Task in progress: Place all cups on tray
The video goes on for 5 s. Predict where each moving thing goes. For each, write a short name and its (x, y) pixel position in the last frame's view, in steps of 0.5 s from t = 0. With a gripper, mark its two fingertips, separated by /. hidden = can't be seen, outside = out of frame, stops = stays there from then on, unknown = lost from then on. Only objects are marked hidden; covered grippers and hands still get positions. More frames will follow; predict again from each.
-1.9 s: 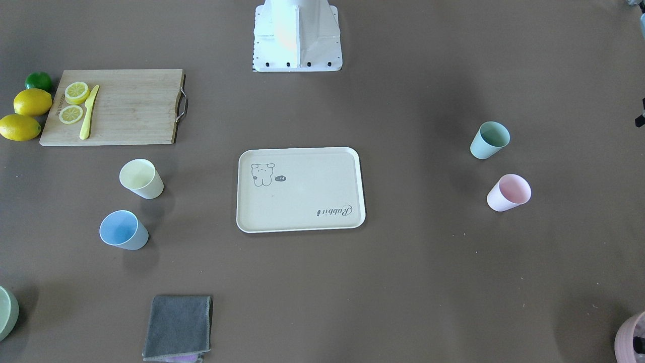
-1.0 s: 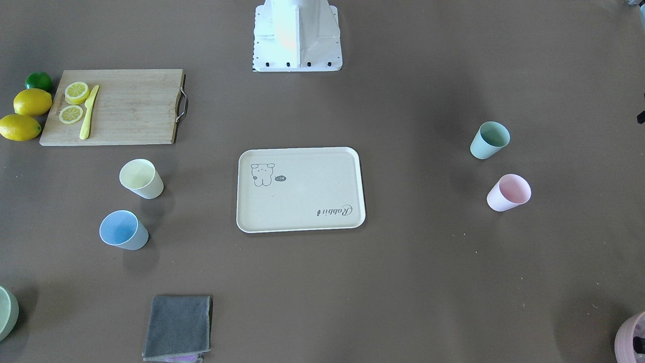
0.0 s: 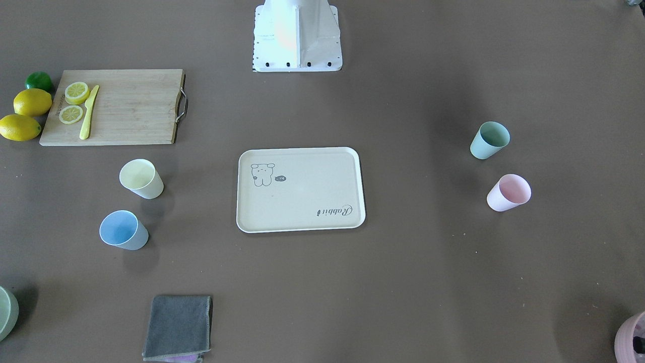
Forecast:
green cup: (490, 140) (490, 140) (490, 140) (490, 140) (490, 140) (488, 139) (478, 137) (446, 138) (396, 147) (346, 155) (342, 156)
robot's left gripper: outside (632, 152)/(594, 138) (555, 147)/(523, 139) (520, 140)/(502, 136) (509, 135)/(495, 131) (504, 138)/(503, 138) (500, 135)/(499, 135) (460, 138)/(459, 137) (387, 144)/(386, 143) (359, 152)/(358, 152) (358, 153)/(343, 150)
robot's right gripper: outside (36, 155)/outside (84, 155)/(43, 154) (90, 153)/(50, 152) (96, 153)/(56, 152) (106, 158)/(73, 157) (123, 161)/(98, 160) (127, 164)/(101, 163) (129, 164)/(102, 163) (130, 164)/(103, 163) (136, 164)/(110, 163)

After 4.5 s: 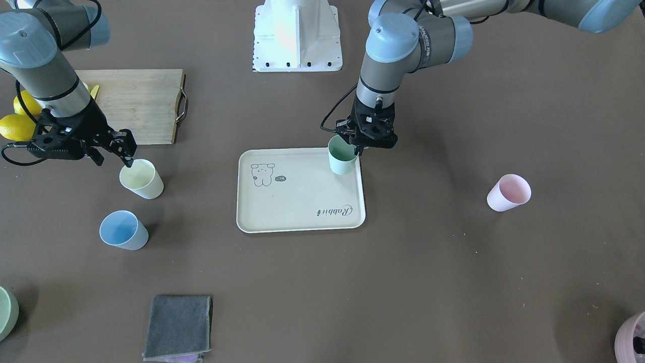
cream cup: (141, 178) (141, 178) (141, 178) (141, 178) (153, 169) (166, 160) (190, 150) (226, 141) (238, 138) (245, 137) (250, 141)
robot's left gripper: (359, 153)/(358, 153) (358, 152)/(341, 150) (370, 151)/(334, 144) (384, 154)/(346, 147) (436, 164)/(394, 155) (497, 182)/(453, 173) (540, 209)/(498, 199) (553, 223)/(516, 212) (540, 206)/(506, 195) (542, 205)/(510, 195) (548, 197)/(518, 188)
robot's right gripper: (131, 164)/(103, 163) (136, 164)/(110, 163) (137, 174)/(114, 173) (135, 178)/(116, 177) (131, 175)/(130, 175) (143, 161)/(142, 161) (173, 143)/(172, 143) (211, 133)/(209, 133) (223, 131)/(222, 131) (228, 132)/(227, 132) (237, 131)/(236, 130)

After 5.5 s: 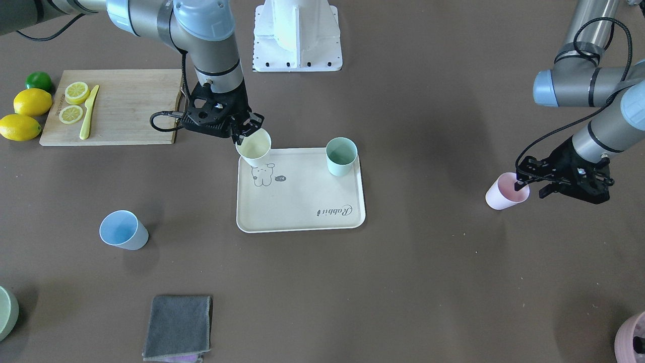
cream cup: (254, 147) (256, 155) (255, 161) stops
pink cup: (507, 191) (505, 189) (504, 188) (503, 188) (479, 185) (445, 181) (411, 185) (376, 190) (343, 195) stops
robot's left gripper: (540, 195)/(516, 188) (523, 192)/(521, 191) (523, 191)/(522, 191) (522, 191)/(521, 191) (512, 185)/(511, 184) (464, 181)/(464, 181) (398, 177)/(397, 177) (367, 180)/(366, 180) (358, 189)/(352, 189) (409, 183)/(368, 179) (551, 177)/(497, 168)
robot's right gripper: (239, 141)/(238, 141) (242, 149)/(241, 149) (245, 154)/(243, 153) (251, 159)/(232, 155) (249, 156)/(211, 149) (181, 171)/(137, 168) (107, 201)/(58, 202) (83, 235)/(35, 238) (80, 245)/(33, 248) (98, 239)/(53, 243) (115, 231)/(74, 233)

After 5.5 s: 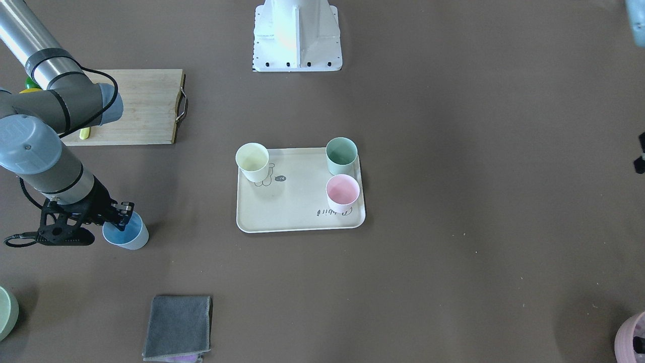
blue cup: (126, 230) (170, 211) (227, 197) (259, 193) (263, 193) stops
robot's left gripper: outside/(635, 168) outside outside outside outside outside outside outside outside stops
robot's right gripper: (126, 227)/(111, 227) (146, 210)/(144, 210) (225, 189)/(224, 189) (250, 187)/(249, 187) (256, 187)/(253, 187) (264, 197)/(233, 192) (199, 193)/(155, 191) (37, 184)/outside outside outside outside

